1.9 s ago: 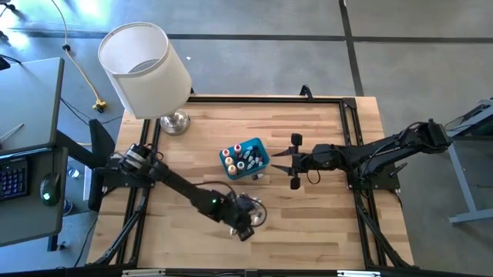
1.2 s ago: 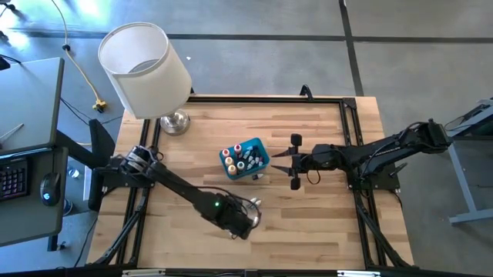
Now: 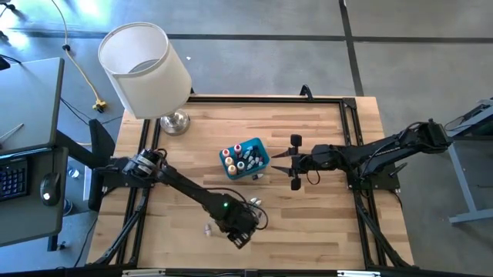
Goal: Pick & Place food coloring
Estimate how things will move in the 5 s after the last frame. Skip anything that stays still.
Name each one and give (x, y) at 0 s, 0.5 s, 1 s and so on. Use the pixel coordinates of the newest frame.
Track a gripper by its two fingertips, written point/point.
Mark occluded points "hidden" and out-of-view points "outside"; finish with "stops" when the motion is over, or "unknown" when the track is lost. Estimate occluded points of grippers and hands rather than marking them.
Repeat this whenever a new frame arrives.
robot's left gripper: (229, 230)/(234, 236) (208, 227)/(211, 234) (207, 228)/(211, 235) (206, 232)/(213, 236) (207, 232)/(214, 235) (206, 233)/(213, 236) (204, 235)/(212, 237) (206, 232)/(214, 234) (208, 229)/(216, 230) stops

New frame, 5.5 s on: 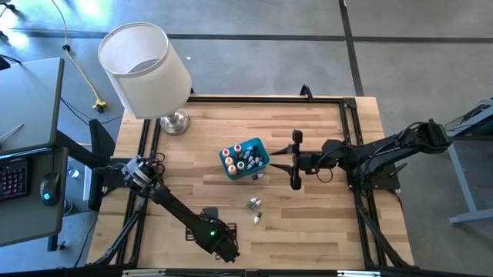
robot's left gripper: (211, 228)/(219, 228) (210, 226)/(216, 226) (218, 216)/(222, 217) (250, 180)/(253, 182) (253, 152)/(255, 155) (256, 149)/(260, 155) (254, 144)/(258, 151) (244, 156)/(248, 164) (236, 182)/(240, 190) (225, 195)/(230, 202) (220, 183)/(226, 189)
robot's right gripper: (270, 163)/(270, 154) (270, 163)/(270, 154) (270, 164)/(270, 155) (273, 172)/(272, 164) (279, 175)/(278, 167) (280, 180)/(279, 172) (272, 220)/(268, 214) (259, 227)/(255, 221) (260, 226)/(255, 220) (254, 213)/(251, 206) (263, 213)/(262, 205)

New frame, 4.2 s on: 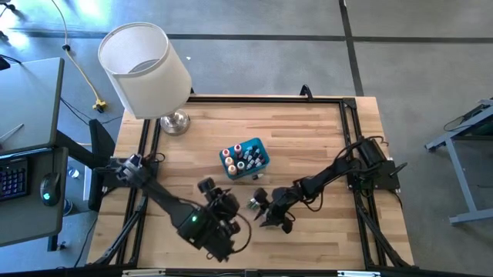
small white-capped food coloring bottle: hidden hidden (261, 212) (263, 213) (263, 213) (262, 211) (261, 208) (260, 205) (254, 182) (250, 163) (250, 164)
robot's left gripper: (232, 189)/(236, 196) (225, 194)/(231, 201) (219, 186)/(226, 191) (234, 189)/(240, 195) (239, 187)/(244, 193) (239, 184)/(244, 191) (240, 183)/(244, 190) (240, 184)/(245, 191) (241, 186)/(245, 193) (242, 190)/(246, 197) (244, 194)/(248, 201)
robot's right gripper: (260, 225)/(255, 220) (259, 210)/(258, 202) (262, 213)/(262, 206) (263, 212)/(263, 204) (263, 210)/(264, 203) (260, 213)/(262, 206) (263, 210)/(265, 204) (262, 201)/(262, 197) (251, 159)/(252, 155) (252, 168)/(252, 162) (263, 212)/(260, 206)

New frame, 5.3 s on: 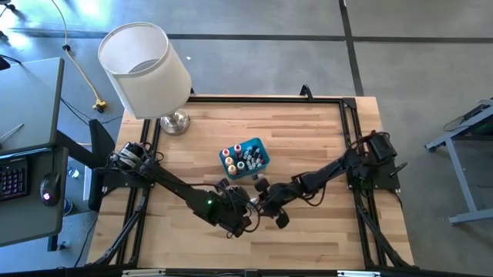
small green food coloring bottle: (257, 205) (257, 205) (257, 205) (254, 186) (251, 160) (252, 160) (253, 162) (253, 162) (253, 162) (252, 160) (250, 158)
robot's right gripper: (258, 215)/(254, 209) (256, 212)/(253, 206) (259, 210)/(256, 205) (250, 194)/(250, 189) (251, 156)/(251, 151) (251, 176)/(249, 170) (261, 185)/(261, 178) (260, 177)/(260, 171) (258, 182)/(257, 176) (255, 179)/(254, 170) (256, 178)/(255, 169)

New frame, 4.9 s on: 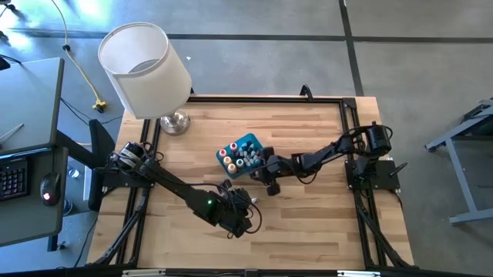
small dark food coloring bottle: (257, 176) (257, 177) (256, 177) (255, 178) (253, 169) (250, 148) stops
robot's left gripper: (246, 196)/(249, 204) (246, 196)/(249, 204) (246, 196)/(249, 204) (246, 196)/(249, 204) (246, 196)/(249, 204) (246, 197)/(249, 204) (247, 198)/(250, 206) (254, 198)/(257, 206) (255, 196)/(259, 202) (251, 201)/(255, 207) (250, 199)/(254, 205)
robot's right gripper: (255, 177)/(253, 169) (260, 182)/(258, 175) (256, 181)/(255, 175) (253, 180)/(253, 173) (253, 180)/(253, 176) (253, 147)/(254, 144) (254, 153)/(254, 147) (263, 159)/(263, 152) (289, 169)/(288, 161) (296, 155)/(296, 147) (295, 154)/(296, 146)

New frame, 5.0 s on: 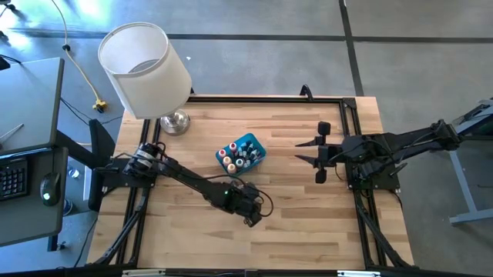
robot's left gripper: (250, 199)/(254, 205) (248, 199)/(252, 205) (247, 200)/(251, 205) (250, 200)/(254, 205) (256, 208)/(260, 214) (260, 193)/(263, 200) (257, 189)/(260, 196) (255, 193)/(258, 200) (256, 196)/(257, 198) (263, 193)/(263, 195) (261, 155)/(262, 157)

